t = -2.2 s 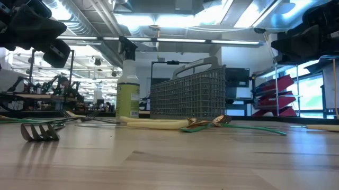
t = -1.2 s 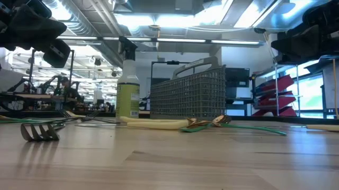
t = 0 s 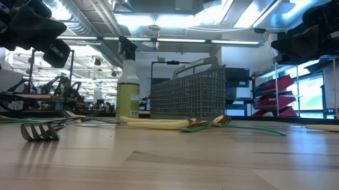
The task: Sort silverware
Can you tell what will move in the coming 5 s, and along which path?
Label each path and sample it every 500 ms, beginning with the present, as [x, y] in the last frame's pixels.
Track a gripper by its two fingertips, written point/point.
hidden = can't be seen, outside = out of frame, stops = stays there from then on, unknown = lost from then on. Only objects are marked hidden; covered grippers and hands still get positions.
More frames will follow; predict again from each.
robot's left gripper: [65, 30]/[65, 30] [65, 30]/[65, 30] [65, 30]/[65, 30] [65, 30]/[65, 30] [65, 30]/[65, 30] [65, 30]/[65, 30] [66, 30]/[66, 30] [71, 32]/[71, 32] [73, 33]/[73, 33] [79, 28]/[69, 18] outside

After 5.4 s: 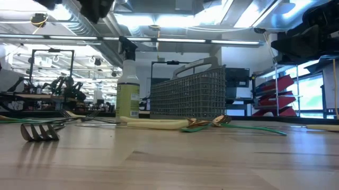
silver fork: [42, 131] [42, 131] [42, 131] [42, 131] [42, 131] [42, 131] [42, 132] [45, 132] [46, 132] [63, 113] [81, 81]
robot's left gripper: [96, 20]/[57, 7] [102, 62]/[55, 63] [97, 92]/[47, 95] [86, 103]/[34, 107] [88, 109]/[38, 116] [72, 133]/[34, 138] [60, 130]/[50, 132] [57, 131]/[50, 132] [52, 132]/[51, 132] [57, 122]/[57, 122] [73, 98]/[73, 98]

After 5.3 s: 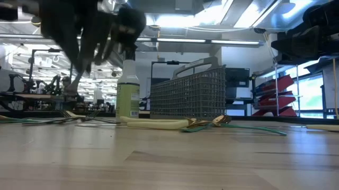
silver fork: [89, 62] hidden hidden hidden [216, 31] [216, 41] [217, 50] [219, 66] [217, 78] stops
robot's left gripper: [86, 67]/[86, 67] outside outside outside [216, 27]/[216, 27] [214, 44]/[214, 44] [214, 55]/[214, 55] [213, 57]/[215, 56] [212, 60]/[216, 57] [213, 46]/[217, 44] [197, 61]/[198, 61]

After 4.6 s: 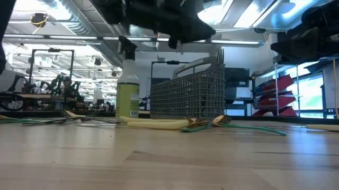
copper spoon with pale handle: [19, 119] [19, 119] [19, 119] [19, 119] [19, 119] [19, 119] [19, 117] [21, 116] [22, 115] [44, 116] [58, 117]
dark metal fork: [75, 118] [75, 118] [75, 118] [75, 118] [75, 118] [76, 119] [79, 119] [81, 119] [83, 120] [86, 121] [88, 121]
robot's left gripper: [212, 37]/[216, 34] [186, 67]/[187, 68] [119, 72]/[120, 71] [82, 96]/[85, 95] [71, 108]/[74, 108] [70, 115]/[73, 115] [70, 120]/[73, 121] [67, 123]/[68, 124] [68, 123]/[68, 123] [69, 120]/[69, 120] [70, 119]/[70, 119]

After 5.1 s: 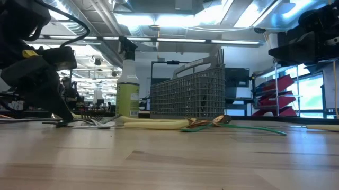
silver fork: [92, 121] [92, 121] [89, 121] [85, 121] [81, 120] [81, 120] [85, 122] [88, 122] [90, 122] [97, 117] [111, 95]
copper spoon with pale handle: [58, 117] [59, 117] [57, 117] [55, 116] [52, 116] [52, 116] [48, 115] stops
dark metal fork: [88, 121] [88, 121] [83, 121] [77, 121] [71, 121] stops
robot's left gripper: [71, 119]/[70, 119] [75, 116]/[72, 116] [61, 122]/[56, 123] [46, 117]/[35, 113] [74, 103]/[65, 104] [85, 103]/[70, 108] [91, 114]/[79, 120] [92, 119]/[84, 122] [85, 128]/[79, 130] [84, 116]/[83, 116] [101, 84]/[101, 84]

